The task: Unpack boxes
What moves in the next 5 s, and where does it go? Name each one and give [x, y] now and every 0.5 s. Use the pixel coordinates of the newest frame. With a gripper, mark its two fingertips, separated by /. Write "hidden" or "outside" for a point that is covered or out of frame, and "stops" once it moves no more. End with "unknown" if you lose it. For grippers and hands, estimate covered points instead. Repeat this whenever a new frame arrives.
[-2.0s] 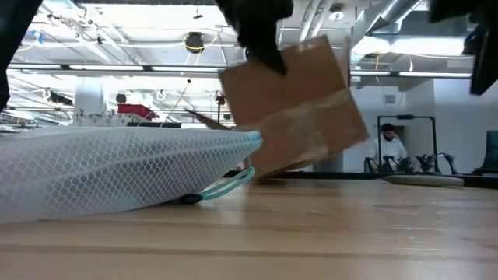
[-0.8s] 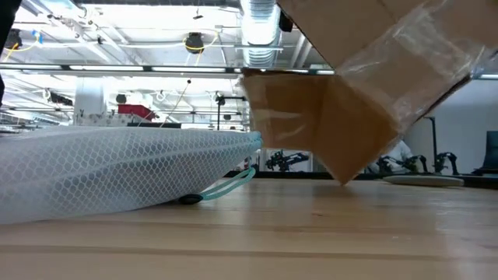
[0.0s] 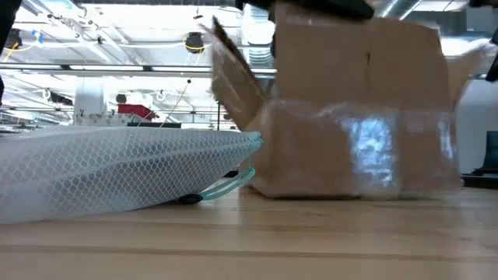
taped cardboard box: [350, 113] [348, 103] [355, 86] [375, 71] [381, 96] [374, 97] [363, 94] [359, 92] [354, 93] [334, 84] [342, 78]
robot's left gripper: [364, 20]/[368, 13] [355, 39]/[359, 33] outside outside [391, 51]/[405, 33] [388, 78]/[408, 59] [299, 88]/[311, 74] [241, 155]/[252, 151] [297, 217]/[316, 216] [343, 178]/[361, 171] [349, 169]/[368, 160]
robot's right gripper: outside/[496, 76] outside outside [475, 69]/[469, 77] [464, 66]/[460, 73] [452, 75]/[449, 79] [454, 77]/[451, 81] [441, 105]/[439, 107] [397, 94]/[394, 98] [370, 11]/[365, 20] [375, 26]/[371, 31]

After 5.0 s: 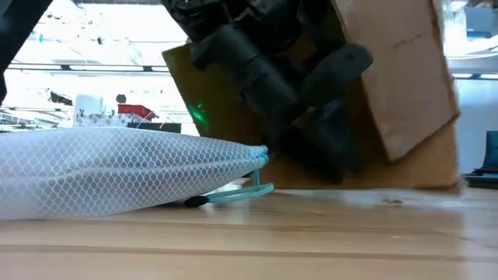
taped cardboard box: [342, 78] [365, 89] [373, 89] [369, 83] [316, 80] [233, 78] [266, 78] [260, 84] [257, 86] [256, 86] [264, 86]
white mesh bag with teal zipper: [109, 171] [109, 171] [93, 170] [79, 169] hidden hidden [47, 166] [44, 167] stops
robot's left gripper: [345, 174]/[363, 165] [321, 197]/[323, 197] [268, 207]/[279, 203] [170, 83]/[173, 71] [95, 5]/outside outside outside outside [124, 9]/outside [128, 77]/[131, 63] [144, 125]/[148, 116]
robot's right gripper: [375, 27]/[371, 32] [383, 45]/[376, 50] [398, 47]/[386, 55] [399, 77]/[387, 81] outside outside [349, 13]/[345, 21] outside/[377, 7] [402, 45]/[392, 47] [370, 30]/[362, 37] [356, 18]/[348, 27]

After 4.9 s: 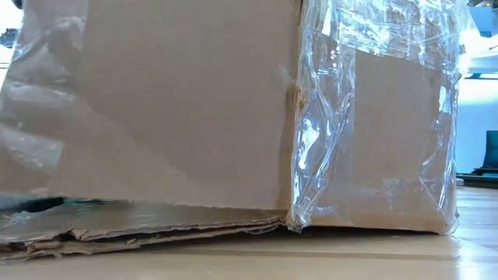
taped cardboard box: [253, 87] [307, 82] [342, 70] [377, 62] [346, 71] [315, 80] [284, 89] [286, 89] [288, 89] [271, 89] [209, 87]
robot's left gripper: [153, 109]/[158, 99] [168, 202]/[173, 199] [296, 201]/[305, 196] [346, 144]/[354, 137] [236, 167]/[241, 165] outside outside outside outside [306, 21]/[311, 10] [239, 35]/[241, 28]
robot's right gripper: [351, 5]/[343, 16] [363, 42]/[354, 49] outside outside [361, 22]/[353, 27] [410, 18]/[399, 24] outside outside [487, 76]/[470, 85] [477, 73]/[459, 83] [476, 90]/[458, 101]

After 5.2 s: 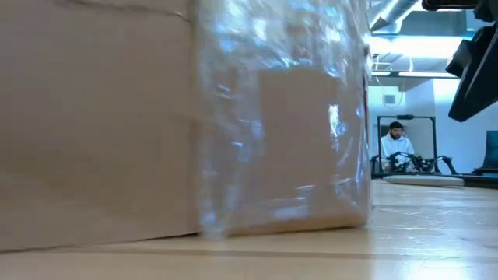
taped cardboard box: [171, 86] [109, 86] [107, 75] [173, 86] [268, 121] [327, 123] [341, 118] [340, 119] stops
white mesh bag with teal zipper: hidden hidden hidden hidden [23, 183] [28, 181] [31, 180] stops
robot's left gripper: [218, 26]/[219, 19] [122, 2]/outside [25, 9]/outside [55, 59]/[52, 53] [125, 109]/[129, 108] [181, 124]/[188, 121] [260, 70]/[267, 59] [207, 72]/[210, 65] [193, 49]/[193, 44] [197, 52]/[196, 46] [195, 54]/[194, 48]
robot's right gripper: [472, 105]/[456, 118] [441, 101]/[426, 118] [408, 95]/[398, 115] [400, 87]/[395, 104] [448, 103]/[436, 114] [495, 169]/[475, 171] [415, 161]/[409, 159] [393, 140]/[395, 138] [404, 159]/[411, 157] [402, 175]/[412, 171] [409, 190]/[413, 188]

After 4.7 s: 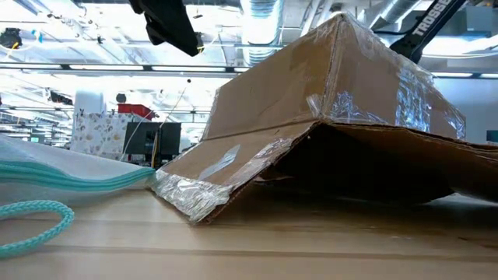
taped cardboard box: [338, 121] [338, 121] [338, 121] [338, 121] [321, 142] [319, 156] [336, 156] [321, 157] [314, 149] [314, 144] [306, 150]
gray box cutter: hidden hidden hidden hidden hidden hidden hidden hidden hidden [393, 13] [420, 46]
robot's left gripper: [197, 52]/[196, 46] [195, 55]/[195, 49] [215, 42]/[215, 36] [235, 30]/[236, 24] [229, 36]/[229, 31] [224, 41]/[225, 36] [212, 51]/[212, 47] [213, 51]/[213, 46] [219, 46]/[219, 41] [233, 43]/[232, 37] [261, 120]/[261, 118]
robot's right gripper: [406, 187]/[416, 181] [406, 180]/[410, 178] [402, 98]/[406, 102] [328, 52]/[331, 62] [279, 114]/[286, 121] [261, 117]/[275, 131] [304, 118]/[314, 123] [295, 126]/[307, 135] [291, 124]/[296, 127] [339, 37]/[341, 48] outside/[468, 11]

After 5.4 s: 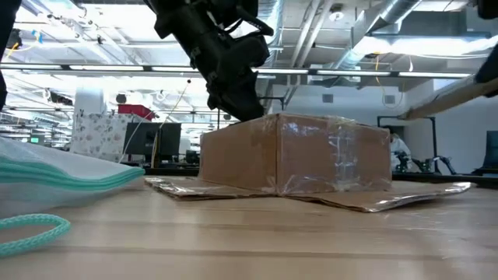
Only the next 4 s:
taped cardboard box: [296, 159] [299, 159] [299, 159] [279, 157] [263, 158] [257, 159] stops
gray box cutter: [459, 93] [441, 94] [440, 95] [421, 102] [409, 108] [402, 109] [397, 107] [396, 107] [393, 106]
robot's left gripper: [259, 127]/[262, 125] [262, 125]/[265, 123] [262, 125]/[265, 123] [266, 123]/[269, 120] stops
robot's right gripper: [488, 78]/[491, 89] [438, 90]/[443, 98] [439, 93]/[443, 101] [414, 109]/[421, 115] [389, 113]/[396, 117] [390, 113]/[397, 116] [382, 103]/[389, 108] [385, 107]/[391, 111] [382, 107]/[389, 111]

